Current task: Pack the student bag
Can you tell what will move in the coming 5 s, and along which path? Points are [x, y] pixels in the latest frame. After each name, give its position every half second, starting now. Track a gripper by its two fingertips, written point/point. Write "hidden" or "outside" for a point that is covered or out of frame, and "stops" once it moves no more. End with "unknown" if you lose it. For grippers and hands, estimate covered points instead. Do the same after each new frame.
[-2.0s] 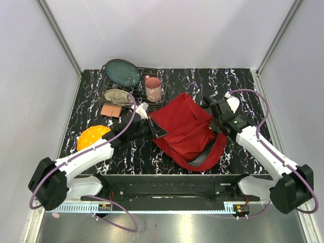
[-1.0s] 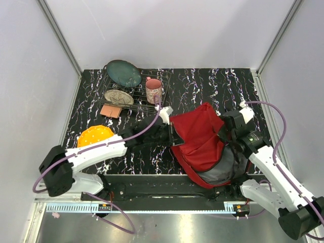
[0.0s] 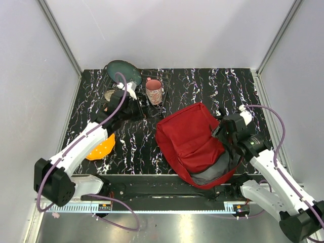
red backpack: [196, 145] [196, 145] [194, 143] [194, 143] [201, 140] [210, 138] [218, 139] stops
wire dish rack: [134, 91] [134, 90] [136, 84] [137, 82] stops
dark green plate: [125, 73] [125, 72] [126, 67] [127, 65] stops
beige patterned plate: [119, 98] [119, 97] [122, 92] [123, 89] stops
pink patterned mug: [154, 92] [154, 90] [156, 84] stops
robot's left gripper: [144, 115]/[158, 112] [147, 119]/[159, 113] [151, 105]/[161, 98] [151, 102]/[161, 95] [152, 101]/[161, 94] [152, 100]/[160, 93] stops
robot's right gripper: [214, 131]/[222, 136] [216, 120]/[229, 126] [188, 150]/[201, 154] [165, 135]/[184, 135] [180, 129]/[181, 129] [205, 119]/[205, 119] [203, 117]/[212, 118] [181, 97]/[194, 95] [172, 101]/[180, 97] [172, 109]/[178, 105] [179, 105]/[179, 105]

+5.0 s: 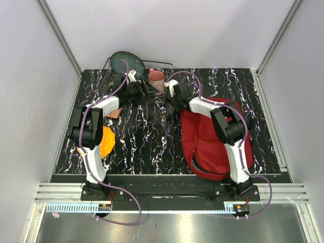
red backpack: [216, 139] [221, 139] [222, 137] [219, 136] [217, 139] [216, 141] [209, 137] [199, 133] [191, 129] stops
robot's left gripper: [152, 99]/[159, 91] [151, 99]/[158, 91] [150, 101]/[157, 93] [148, 100]/[155, 93] [145, 108]/[154, 104] [173, 141]/[184, 138] [189, 146]/[192, 145] [184, 142]/[184, 142] [168, 144]/[170, 143] [169, 152]/[179, 148] [183, 161]/[193, 157]
robot's right gripper: [178, 105]/[178, 105] [192, 98]/[192, 98] [195, 85]/[195, 85] [181, 113]/[181, 113] [178, 125]/[192, 122] [221, 120]/[235, 131] [227, 131]/[241, 143] [211, 136]/[225, 146] [189, 120]/[203, 125] [203, 135]/[210, 138] [208, 165]/[210, 166]

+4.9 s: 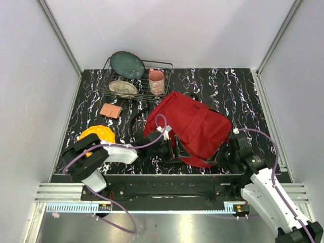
robot's left gripper: [180, 161]/[190, 156] [191, 162]/[197, 157] [190, 161]/[196, 158] [188, 159]/[188, 159] [187, 152]/[188, 152] [179, 164]/[188, 160] [186, 162]/[187, 162] [185, 160]/[185, 160] stops
robot's right gripper: [208, 161]/[210, 162] [209, 173]/[210, 173] [211, 153]/[218, 158] [206, 145]/[214, 151] [199, 165]/[200, 165] [199, 168]/[199, 168] [198, 168]/[198, 168] [197, 163]/[199, 164] [192, 158]/[195, 161] [186, 152]/[190, 156] [186, 154]/[187, 156]

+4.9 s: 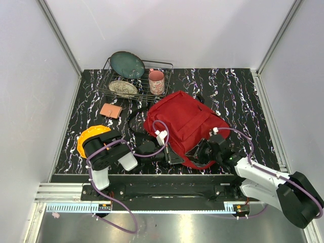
robot's left gripper: [185, 161]/[185, 161] [185, 161]/[185, 161] [182, 162]/[186, 161] [179, 157]/[184, 155] [179, 151]/[183, 149] [171, 145]/[171, 145] [165, 144]/[168, 142] [160, 147]/[171, 148] [172, 145]/[184, 157] [180, 149]/[189, 163] [185, 159]/[185, 159]
robot's right gripper: [186, 154]/[188, 156] [187, 154]/[187, 154] [190, 154]/[190, 154] [190, 155]/[190, 155] [190, 155]/[190, 155] [193, 157]/[193, 157] [204, 158]/[204, 158] [197, 157]/[197, 157] [197, 154]/[197, 154] [197, 154]/[197, 154] [201, 154]/[201, 154]

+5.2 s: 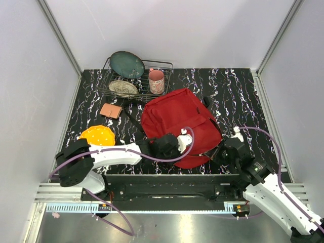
red backpack: [181, 128] [175, 131] [174, 133] [174, 133] [174, 133] [173, 134] [172, 135] [170, 136] [170, 137] [170, 138] [169, 140]
robot's left gripper: [180, 159]/[180, 159] [164, 156]/[164, 156] [157, 140]/[171, 152] [174, 149]/[184, 164] [188, 157]/[190, 161] [173, 158]/[174, 158] [154, 153]/[167, 164] [188, 149]/[199, 164] [192, 163]/[192, 163] [187, 170]/[187, 170] [185, 173]/[185, 173]
robot's right gripper: [206, 153]/[206, 153] [209, 149]/[209, 149] [205, 149]/[205, 149] [205, 149]/[205, 149] [205, 149]/[205, 149] [209, 148]/[209, 148] [206, 145]/[206, 145] [200, 148]/[200, 148] [204, 150]/[204, 150] [206, 153]/[206, 153] [205, 149]/[205, 149]

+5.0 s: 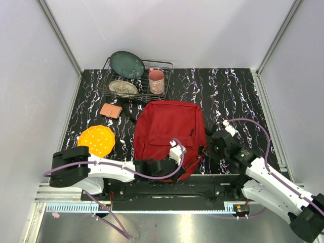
red backpack: [170, 140] [167, 141] [166, 145] [167, 147] stops
robot's left gripper: [185, 173]/[185, 173] [170, 178]/[170, 178] [169, 181]/[169, 181] [178, 184]/[178, 184] [180, 184]/[180, 184] stops
robot's right gripper: [205, 150]/[205, 150] [214, 137]/[214, 137] [197, 137]/[205, 141] [199, 160]/[204, 164] [198, 165]/[202, 168] [197, 164]/[201, 167] [196, 164]/[200, 166] [195, 161]/[198, 162] [196, 164]/[199, 165] [195, 166]/[198, 167] [199, 166]/[199, 166]

